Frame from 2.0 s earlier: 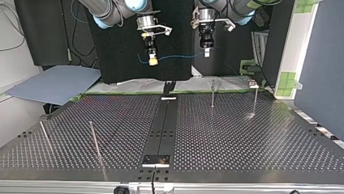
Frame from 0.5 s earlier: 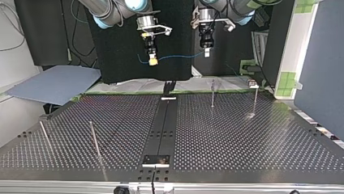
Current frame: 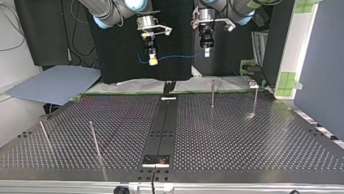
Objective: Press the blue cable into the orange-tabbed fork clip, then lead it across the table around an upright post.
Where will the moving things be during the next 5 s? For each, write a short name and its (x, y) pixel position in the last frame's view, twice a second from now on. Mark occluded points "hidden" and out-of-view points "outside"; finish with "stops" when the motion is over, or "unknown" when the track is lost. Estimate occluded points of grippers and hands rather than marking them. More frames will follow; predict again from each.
robot's left gripper: (207, 56) (207, 56) (207, 56) (207, 56) (207, 56) (207, 56) (207, 56) (207, 52) (206, 53) (199, 60) (204, 60)

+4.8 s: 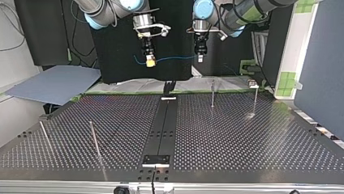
blue cable: (189, 58) (191, 58) (196, 66) (197, 69) (198, 72) (198, 75) (199, 77) (199, 79) (198, 80) stops
robot's left gripper: (201, 61) (209, 57) (214, 62) (219, 69) (223, 71) (222, 77) (223, 79) stops
robot's right gripper: (151, 63) (155, 67) (164, 71) (166, 74) (166, 77) (166, 77) (168, 80) (167, 80) (166, 83) stops

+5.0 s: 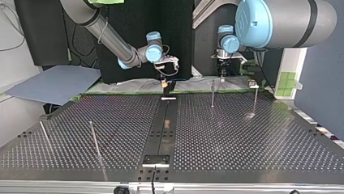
blue cable: (197, 81) (197, 82) (197, 83) (197, 85) (196, 83) (194, 82) (193, 82) (192, 82) (191, 85) (190, 90) (191, 91)
robot's left gripper: (223, 81) (223, 82) (232, 83) (231, 85) (227, 79) (224, 80) (222, 81) (221, 87) (222, 91) (224, 93) (226, 92)
robot's right gripper: (165, 83) (164, 83) (165, 84) (165, 84) (164, 84) (160, 84) (158, 83) (157, 84) (156, 88) (152, 94) (152, 97)

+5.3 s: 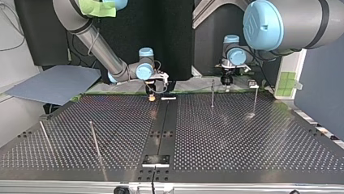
blue cable: (191, 91) (192, 91) (193, 91) (193, 91) (194, 91) (195, 91) (196, 91) (199, 91) stops
robot's left gripper: (226, 89) (222, 82) (219, 78) (217, 77) (216, 77) (217, 77) (211, 83) (201, 83) (202, 86) (202, 91) (200, 94)

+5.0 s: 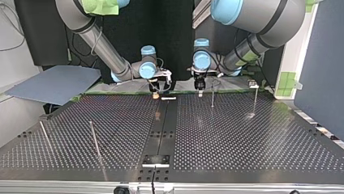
blue cable: (202, 91) (202, 91) (202, 91) (201, 91) (200, 93) (198, 96) (198, 108) (198, 120) (194, 130) (184, 137) (174, 142)
robot's left gripper: (200, 94) (202, 94) (204, 94) (204, 94) (201, 95) (198, 99) (201, 107) (206, 124) (208, 142) (196, 148) (186, 157)
robot's right gripper: (156, 94) (156, 94) (156, 94) (156, 94) (156, 100) (156, 108) (153, 116) (146, 127) (128, 139) (111, 143) (96, 144)

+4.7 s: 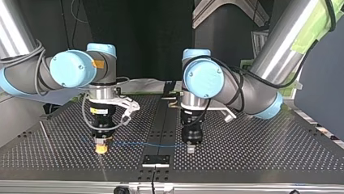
blue cable: (180, 139) (171, 143) (156, 144) (145, 145) (142, 138) (138, 131) (137, 127) (137, 125) (140, 123) stops
robot's left gripper: (191, 152) (179, 161) (157, 157) (143, 159) (126, 152) (121, 147) (119, 141) (122, 136) (126, 132) stops
robot's right gripper: (103, 145) (89, 145) (73, 147) (58, 148) (51, 149) (49, 150) (45, 149) (47, 145) (56, 133) (67, 121) (81, 107)

